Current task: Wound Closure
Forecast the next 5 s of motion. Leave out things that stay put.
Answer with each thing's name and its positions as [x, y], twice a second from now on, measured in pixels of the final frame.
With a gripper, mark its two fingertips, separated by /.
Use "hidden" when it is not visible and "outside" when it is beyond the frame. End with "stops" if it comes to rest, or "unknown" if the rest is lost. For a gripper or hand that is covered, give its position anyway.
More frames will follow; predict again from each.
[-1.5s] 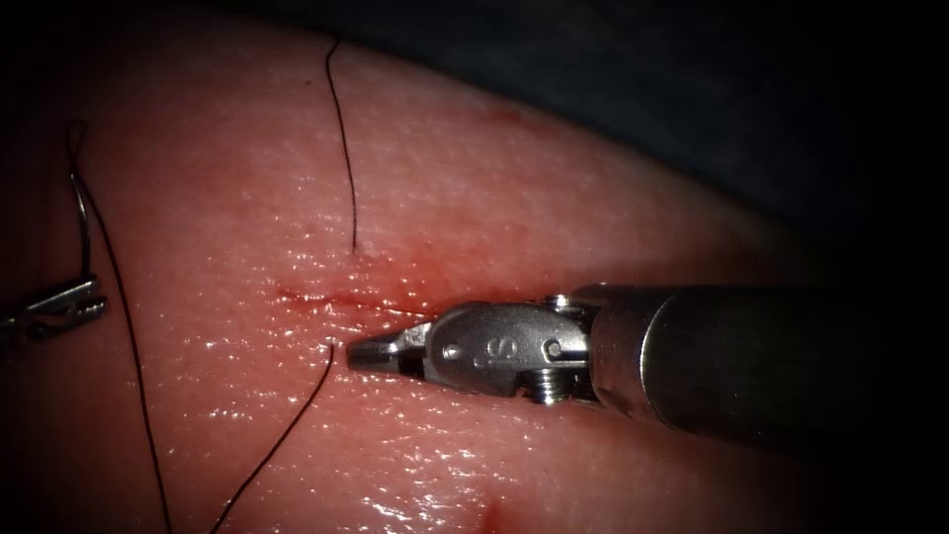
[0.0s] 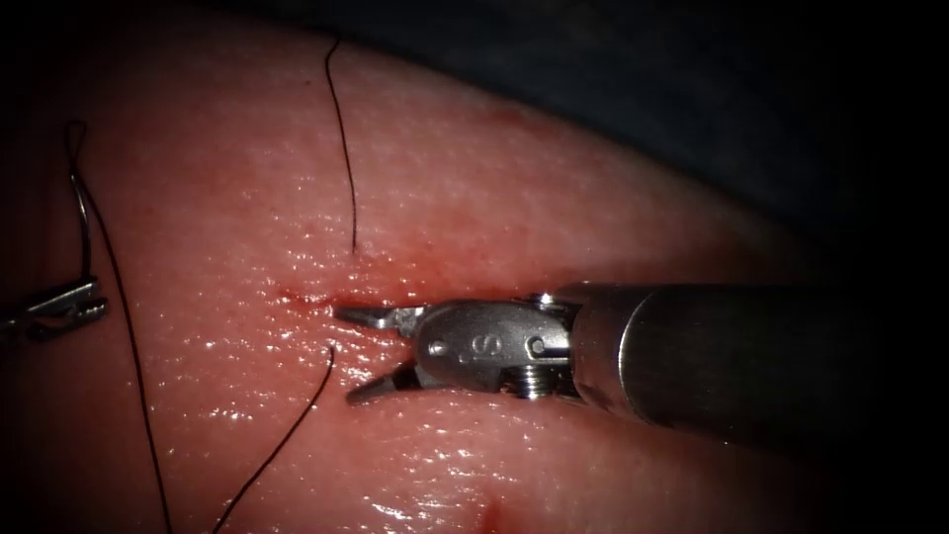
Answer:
black suture thread: [294, 424] [287, 421] [281, 418] [281, 419] [286, 424] [294, 438] [312, 434] [321, 431] stops
right gripper: [335, 313]/[348, 398] [321, 336]/[330, 392] [307, 360]/[311, 386] [298, 380]/[301, 395] [292, 398]/[295, 413] [286, 432]/[289, 445] outside outside outside [371, 445]/[402, 529] [354, 379]/[382, 458]

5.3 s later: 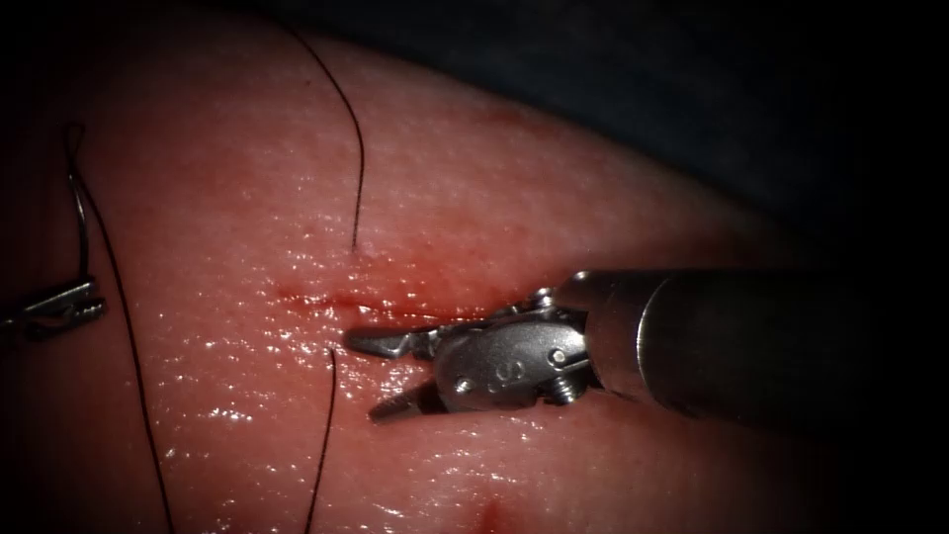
black suture thread: [325, 427] [324, 428] [317, 430] [300, 430] [289, 432] [302, 440] [320, 437] [323, 433] stops
right gripper: [344, 340]/[369, 415] [316, 333]/[341, 408] [293, 328]/[315, 401] [289, 355]/[301, 395] [289, 390]/[292, 401] [294, 444]/[297, 455] [289, 519]/[292, 521] outside outside [332, 479]/[361, 519] [374, 360]/[400, 449]

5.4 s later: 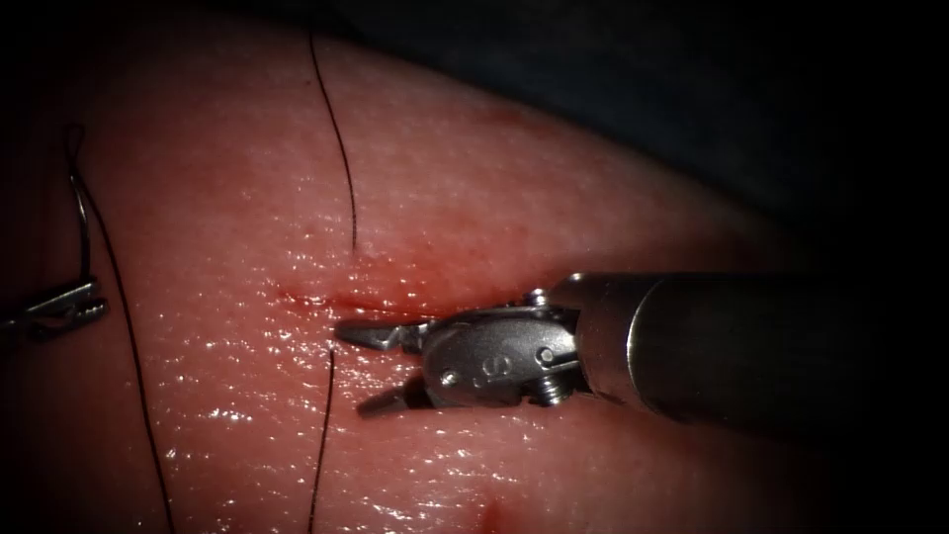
black suture thread: [323, 429] [308, 429] [294, 430] [300, 432] [311, 434] [322, 436] [322, 437] [322, 438] [325, 433] stops
right gripper: [335, 331]/[357, 411] [314, 350]/[328, 399] [293, 370]/[299, 388] [286, 415]/[290, 427] [282, 466]/[286, 478] [277, 518]/[282, 530] outside outside outside [368, 513]/[397, 532] [380, 454]/[410, 515]

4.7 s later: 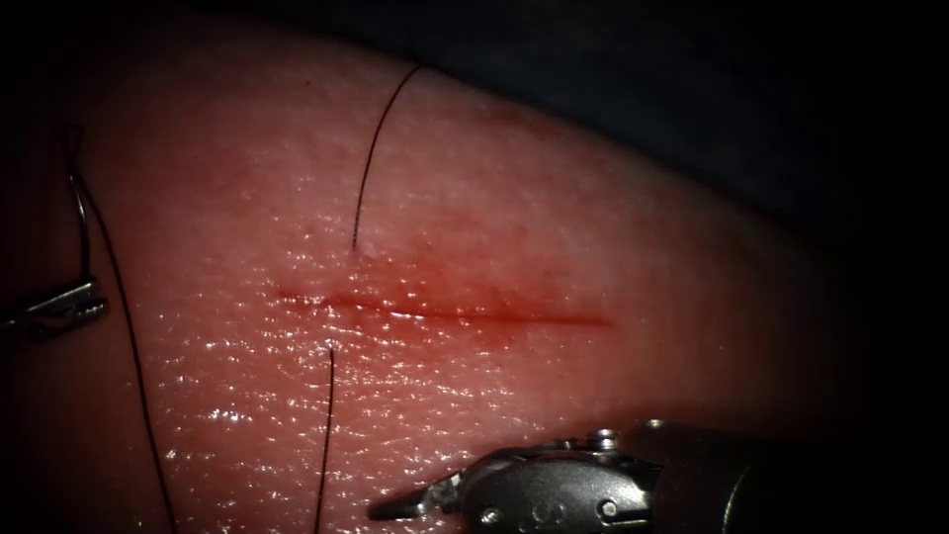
black suture thread: [328, 430] [328, 430] [328, 430] [320, 430] [312, 430] [304, 431] [295, 431] [291, 432] [297, 434] [313, 439] [313, 442]
right gripper: [368, 513]/[397, 532] [389, 414]/[418, 503] [365, 380]/[390, 467] [336, 345]/[356, 430] [308, 310]/[323, 393] [295, 327]/[304, 386] [285, 357]/[290, 387] [280, 376]/[283, 388] [277, 408]/[281, 420] [266, 486]/[270, 499] outside

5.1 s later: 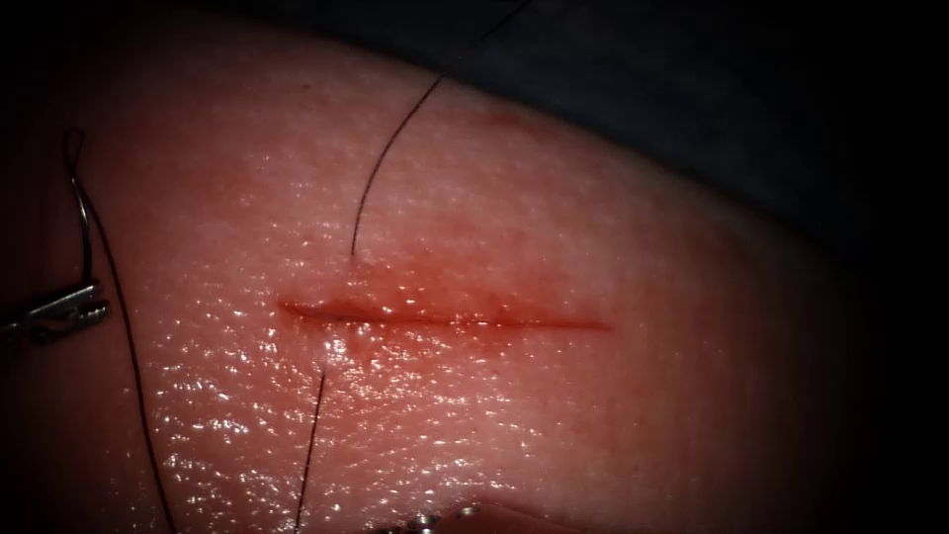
black suture thread: [313, 442] [310, 442] [312, 437] [314, 435] [316, 435] [316, 435] [315, 436] [312, 438] [294, 441] [290, 443] [304, 444]
right gripper: outside outside outside outside outside [325, 418]/[358, 501] [333, 361]/[361, 443] [302, 342]/[326, 418] [283, 372]/[294, 409] [276, 435]/[280, 443] [270, 497]/[276, 500]

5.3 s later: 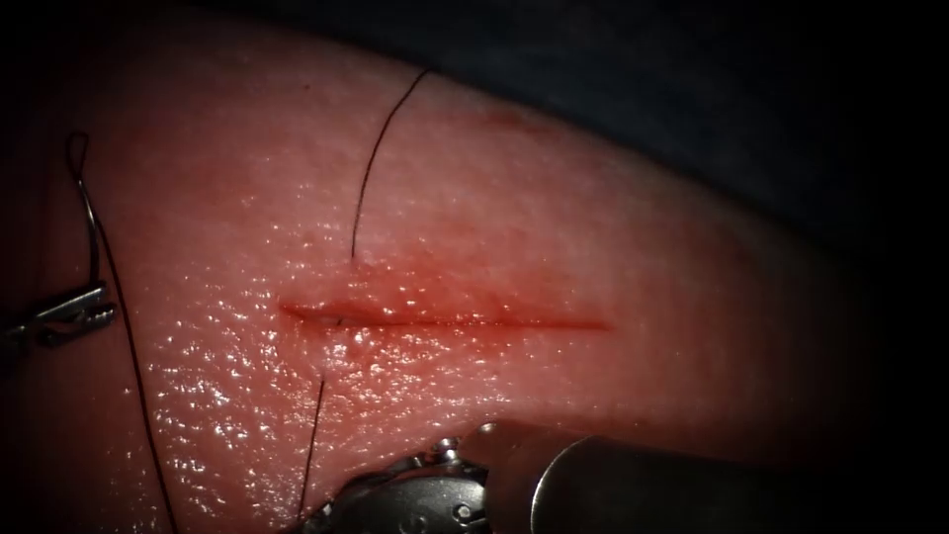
black suture thread: [313, 445] [310, 445] [307, 445] [303, 445] [304, 443] [312, 438] [312, 438] [313, 438] [316, 438] [299, 439] [282, 440]
right gripper: [267, 532]/[273, 532] outside outside outside outside outside outside [336, 375]/[372, 458] [320, 341]/[348, 417] [302, 361]/[319, 408] [284, 382]/[290, 399]

